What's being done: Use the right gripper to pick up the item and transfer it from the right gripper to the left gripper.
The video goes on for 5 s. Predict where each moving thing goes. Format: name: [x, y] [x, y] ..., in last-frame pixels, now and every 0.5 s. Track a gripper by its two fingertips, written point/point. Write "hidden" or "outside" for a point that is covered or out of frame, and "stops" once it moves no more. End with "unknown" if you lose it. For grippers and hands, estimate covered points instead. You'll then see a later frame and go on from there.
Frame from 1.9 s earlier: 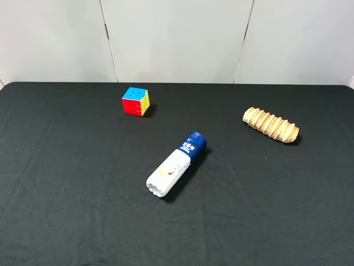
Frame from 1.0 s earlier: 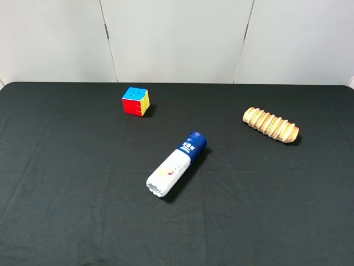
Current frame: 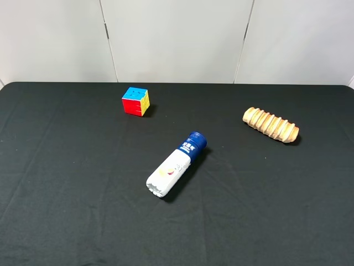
ridged spiral bread roll: [271, 125] [271, 125] [271, 125] [271, 125] [271, 125] [271, 125] [271, 125] [270, 125] [273, 113] [261, 101] [245, 103]
right gripper: outside outside [313, 122]/[309, 116] [294, 146]/[290, 141] [287, 144]/[291, 134] [285, 149]/[297, 127] [283, 149]/[296, 125] [286, 144]/[294, 126] [292, 129]/[297, 115] [283, 117]/[287, 104] [271, 120]/[274, 105]

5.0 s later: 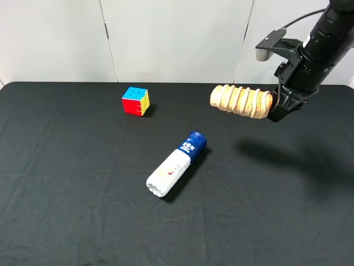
ridged spiral bread roll: [246, 103] [235, 105] [220, 127] [206, 141] [199, 149] stops
right gripper: [272, 120]/[275, 105] [265, 123]/[268, 107] [255, 144]/[256, 123] [246, 155]/[243, 133] [241, 160]/[236, 137] [242, 162]/[238, 139] stops
left gripper: outside outside outside outside outside outside [32, 166]/[4, 112] [105, 176]/[87, 114] [155, 184]/[144, 116] [177, 188]/[168, 119] [180, 192]/[175, 125]

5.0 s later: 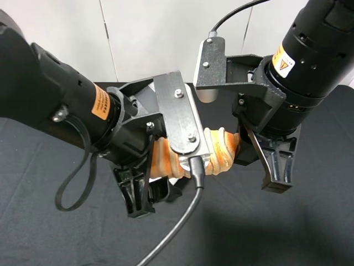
right gripper: [241, 163]/[237, 140] [240, 164]/[237, 139] [239, 183]/[238, 120] [249, 196]/[248, 114] [262, 174]/[277, 106] [305, 142]/[331, 83] outside outside outside outside outside
left gripper: [180, 193]/[175, 123] [180, 172]/[176, 141] [180, 171]/[176, 142] [180, 171]/[176, 142] [180, 171]/[176, 142] [180, 171]/[176, 142] [180, 171]/[176, 142] [180, 171]/[176, 142] [180, 171]/[176, 142] [180, 171]/[176, 142] [184, 165]/[180, 137]

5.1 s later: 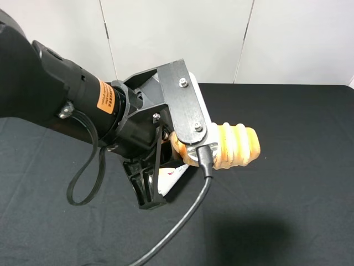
ridged spiral bread roll: [206, 146] [205, 142] [177, 91] [105, 59] [53, 79] [50, 105] [62, 127] [69, 134] [72, 142] stops
left gripper: [185, 163]/[181, 136] [186, 161]/[178, 136] [168, 120]/[153, 93] [108, 77]/[91, 58] [60, 93]/[42, 77] [57, 119]/[40, 105] [66, 139]/[51, 127] [72, 146]/[57, 134] [80, 150]/[47, 129] [74, 149]/[38, 126] [44, 118]/[5, 97]

